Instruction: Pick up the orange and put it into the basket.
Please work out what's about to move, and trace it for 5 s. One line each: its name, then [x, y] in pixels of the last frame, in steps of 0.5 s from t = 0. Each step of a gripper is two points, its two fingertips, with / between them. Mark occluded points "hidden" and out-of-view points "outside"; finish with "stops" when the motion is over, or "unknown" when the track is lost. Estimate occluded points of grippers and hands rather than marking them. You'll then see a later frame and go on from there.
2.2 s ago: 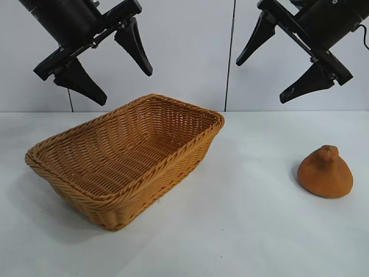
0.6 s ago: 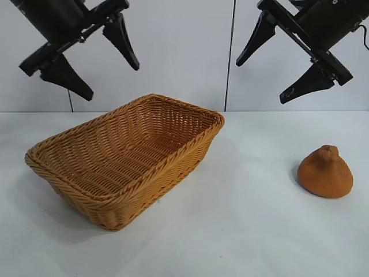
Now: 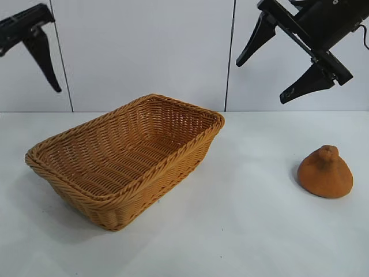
brown wicker basket: [125, 162] [125, 162] [125, 162] [125, 162] [137, 163] [151, 164] [164, 165] [173, 169] stops
left gripper: [0, 122]/[60, 92] [19, 183]/[72, 134] [35, 204]/[78, 163] [50, 208]/[81, 176] [58, 190]/[85, 170] [67, 171]/[89, 163] [75, 153]/[93, 156] [85, 158]/[109, 160] [72, 123]/[124, 115] [42, 73]/[93, 69] [5, 55]/[36, 54]

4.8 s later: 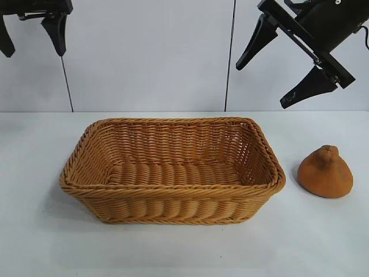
orange with knobbed top: [325, 173] [325, 173] [325, 173] [325, 173] [325, 173] [325, 173] [325, 173] [328, 150] [332, 114] [336, 77] [254, 72]
left gripper: [10, 57]/[61, 56] [0, 54]/[12, 53] outside outside outside outside outside outside outside outside outside
right gripper: [238, 69]/[282, 107] [238, 70]/[283, 108] [238, 70]/[283, 108] [238, 70]/[283, 108] [253, 82]/[300, 116] [278, 100]/[329, 128] [303, 118]/[357, 140] [316, 113]/[365, 128] [321, 92]/[360, 100] [326, 71]/[355, 71] [244, 71]/[271, 67]

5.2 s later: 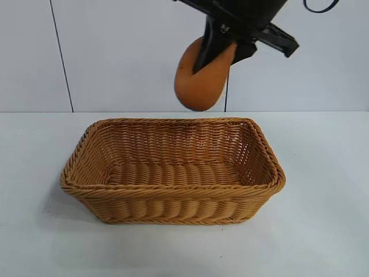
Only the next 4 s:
orange with knobbed top: [204, 73] [167, 155] [165, 162] [162, 170] stops
right gripper: [194, 73]/[221, 68] [161, 154]/[184, 147] [167, 118]/[210, 113] [175, 83]/[236, 78] [242, 59]/[293, 59] [335, 54]/[368, 56] [340, 73]/[368, 78] outside outside

